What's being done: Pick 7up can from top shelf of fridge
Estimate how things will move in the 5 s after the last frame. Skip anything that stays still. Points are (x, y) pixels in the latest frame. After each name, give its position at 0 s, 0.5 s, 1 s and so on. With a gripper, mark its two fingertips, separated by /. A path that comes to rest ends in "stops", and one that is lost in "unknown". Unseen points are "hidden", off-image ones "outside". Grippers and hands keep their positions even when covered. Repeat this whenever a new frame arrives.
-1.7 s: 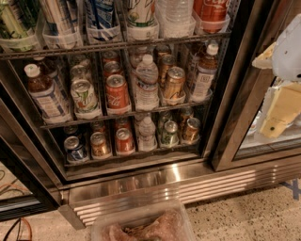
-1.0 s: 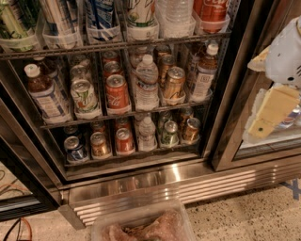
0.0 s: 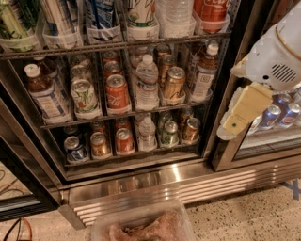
robot gripper with yellow fingers: (223, 136)/(231, 71) (198, 127)/(213, 78) (182, 117)/(199, 82) (171, 110)/(186, 85) (157, 108)/(171, 88) (148, 99)/(162, 80) (134, 94)/(150, 76) (116, 85)/(134, 68) (106, 67)/(125, 53) (102, 54)/(122, 43) (107, 51)/(128, 42)

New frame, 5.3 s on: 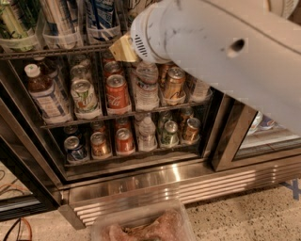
robot gripper with yellow fingers: (111, 50)/(133, 42) (115, 43)/(139, 37) (122, 34)/(149, 31) (127, 27)/(155, 25) (125, 22)/(154, 20) (116, 21)/(147, 18) (112, 17)/(144, 13) (117, 13)/(150, 10) (120, 9)/(155, 8) (123, 9)/(156, 8) (125, 9)/(156, 8)

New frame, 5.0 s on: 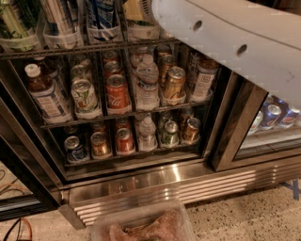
white and green 7up can: (142, 14) (142, 13) (142, 11) (142, 9) (142, 8) (146, 9) (150, 11) (152, 17) (156, 22) (149, 51) (139, 90)
robot gripper with yellow fingers: (125, 9)/(156, 8) (125, 9)/(156, 8) (125, 6)/(156, 5) (125, 4)/(157, 3) (126, 2)/(157, 2) (129, 2)/(162, 2) (133, 2)/(166, 2) (133, 8)/(168, 8) (137, 13)/(173, 14) (131, 42)/(166, 45) (122, 79)/(158, 85)

